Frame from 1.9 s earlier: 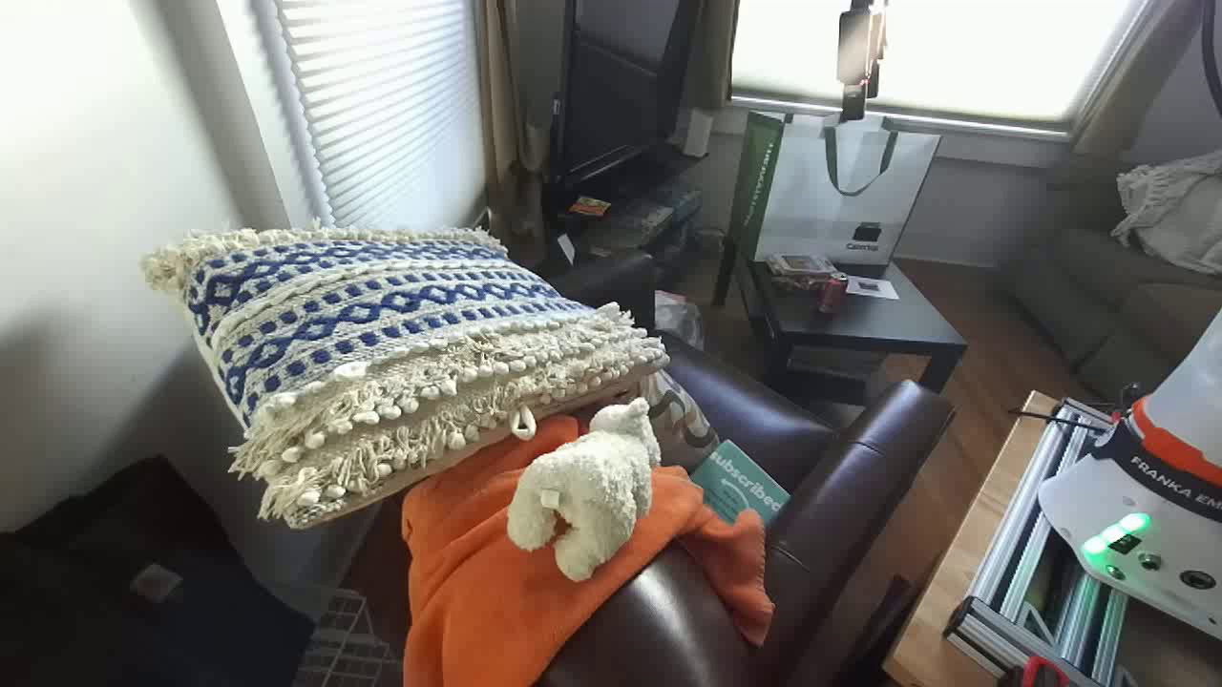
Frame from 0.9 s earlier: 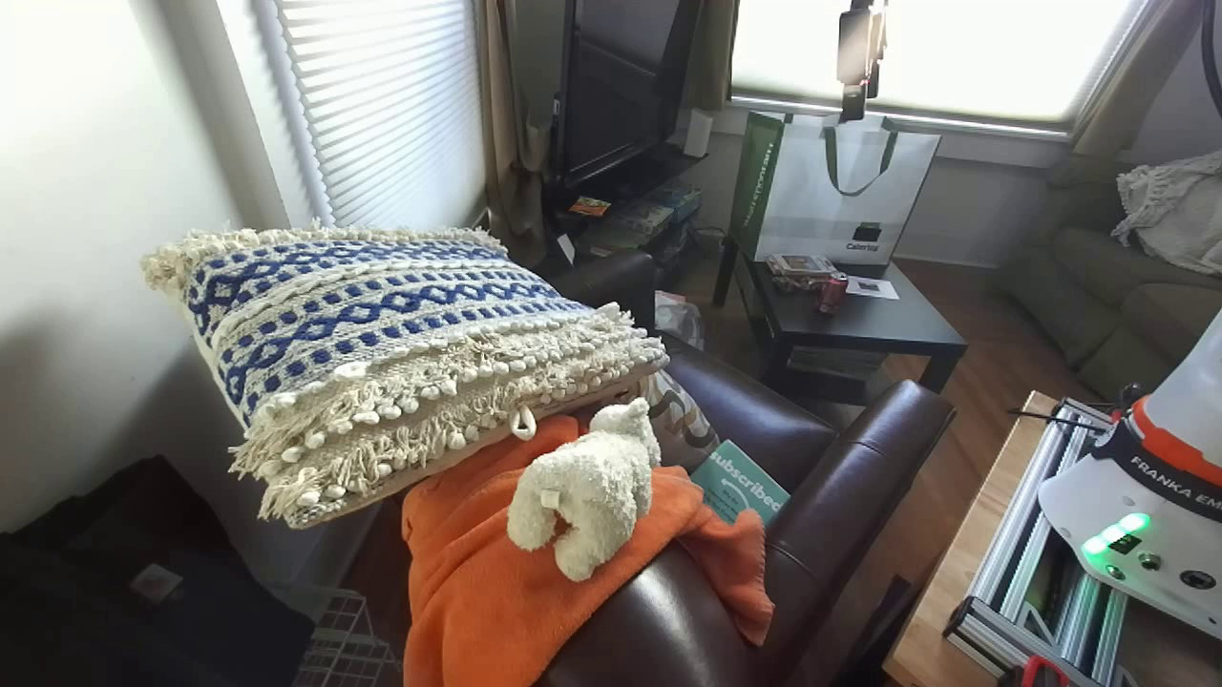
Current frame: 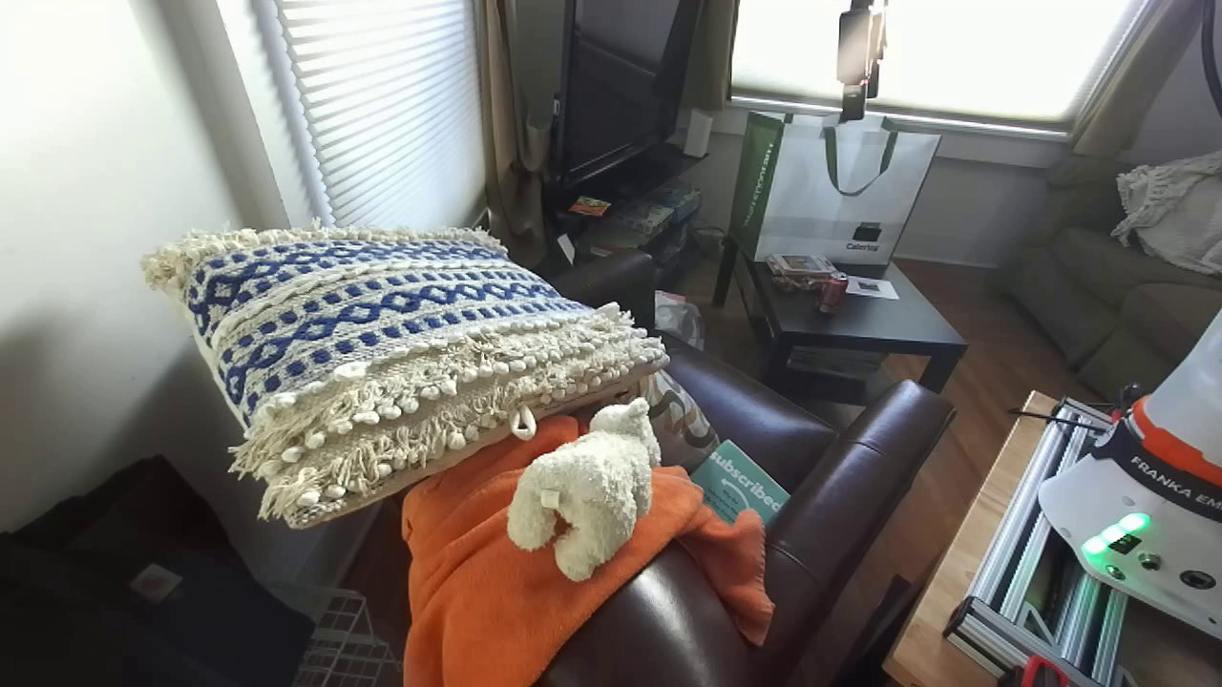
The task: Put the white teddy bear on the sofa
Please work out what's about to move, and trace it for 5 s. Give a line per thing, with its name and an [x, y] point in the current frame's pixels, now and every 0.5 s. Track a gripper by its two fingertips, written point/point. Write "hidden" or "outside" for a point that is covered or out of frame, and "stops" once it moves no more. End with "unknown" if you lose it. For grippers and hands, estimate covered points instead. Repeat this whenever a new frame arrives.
gripper: [868, 97]/[854, 119] [844, 100]/[833, 125] [759, 122]/[756, 153] [740, 127]/[749, 164] [651, 188]/[667, 225] [639, 287]/[679, 325] [644, 295]/[688, 333] [609, 311]/[675, 358] [585, 372]/[670, 415] [566, 421]/[648, 458] [554, 450]/[634, 483]

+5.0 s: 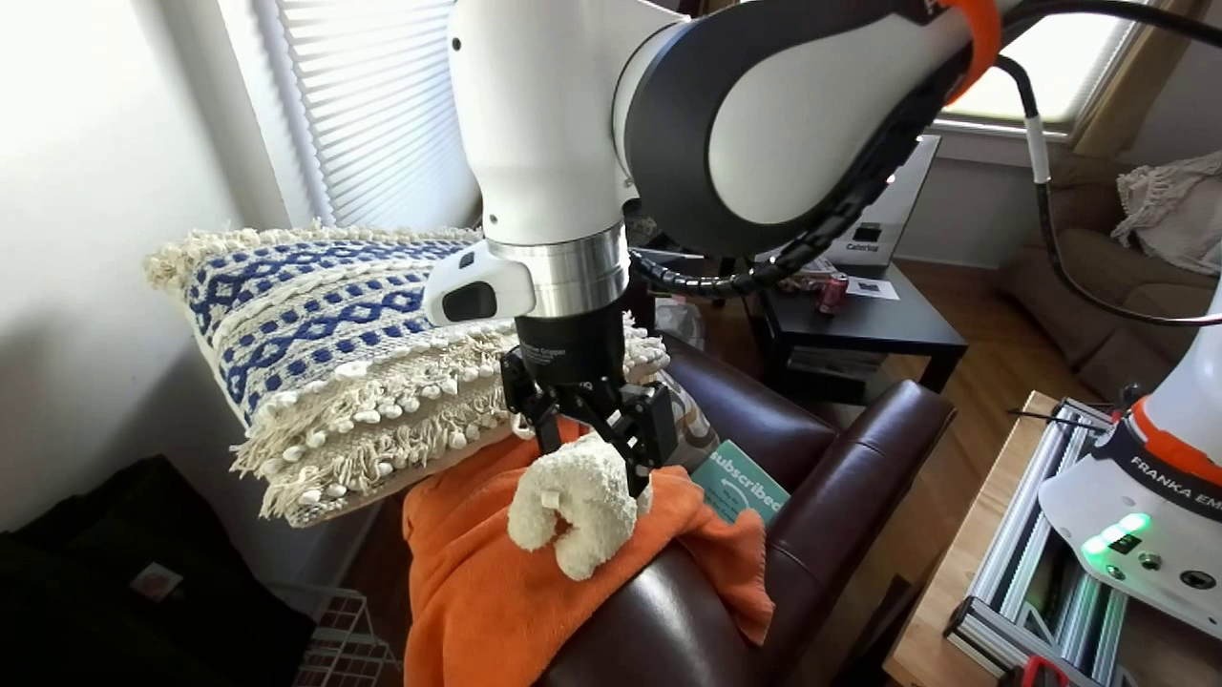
white teddy bear: [586, 489] [594, 487] [622, 458] [707, 393] [782, 355] [812, 298] [844, 237] [844, 217] [842, 216] [803, 224] [745, 236]
gripper: [554, 450]/[634, 483] [565, 469]/[622, 490] [610, 454]/[627, 460] [697, 368]/[707, 375] [795, 330]/[803, 336] [801, 284]/[805, 290] [835, 222]/[835, 224] [837, 198]/[835, 199] [835, 199]/[833, 200] [817, 203]/[814, 203] [742, 222]/[739, 219]

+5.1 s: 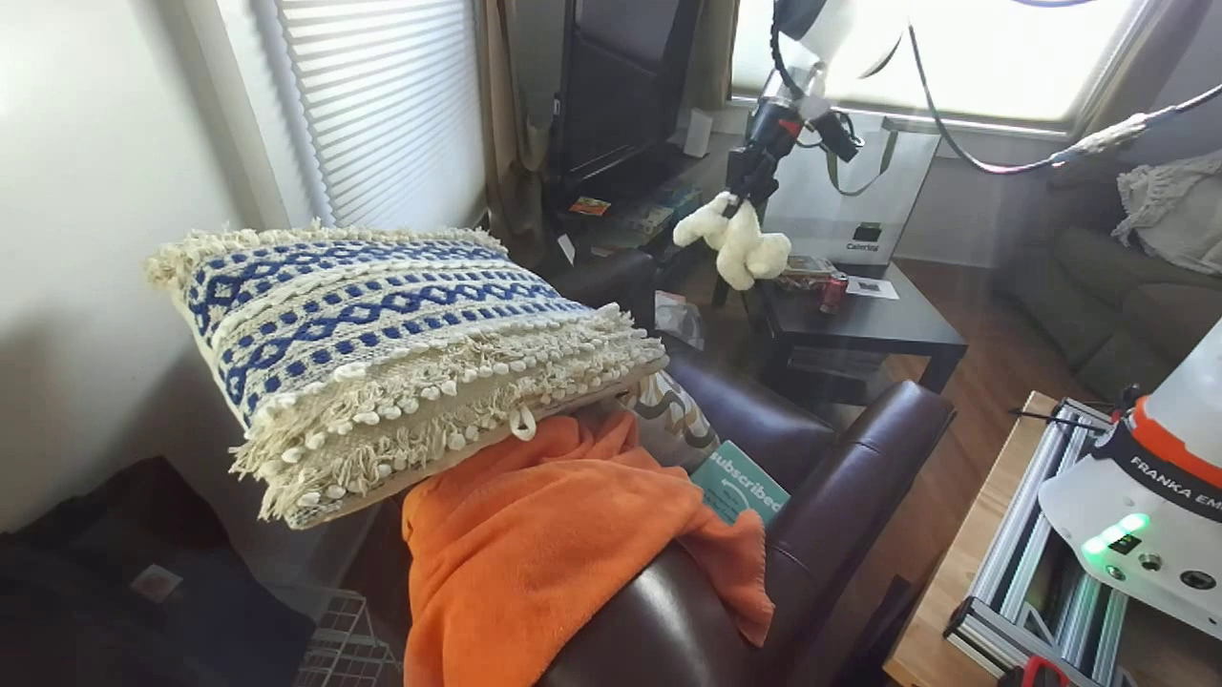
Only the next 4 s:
white teddy bear: [735, 239] [720, 248] [713, 286] [712, 327] [708, 342] [708, 358] [709, 374] [709, 388] [701, 397]
gripper: [734, 225]/[730, 223] [720, 228]/[717, 225] [711, 272]/[706, 270] [704, 319]/[699, 319] [706, 328]/[701, 329] [702, 348]/[696, 349] [706, 359]/[701, 360] [717, 366]/[700, 370] [710, 321]/[673, 329]

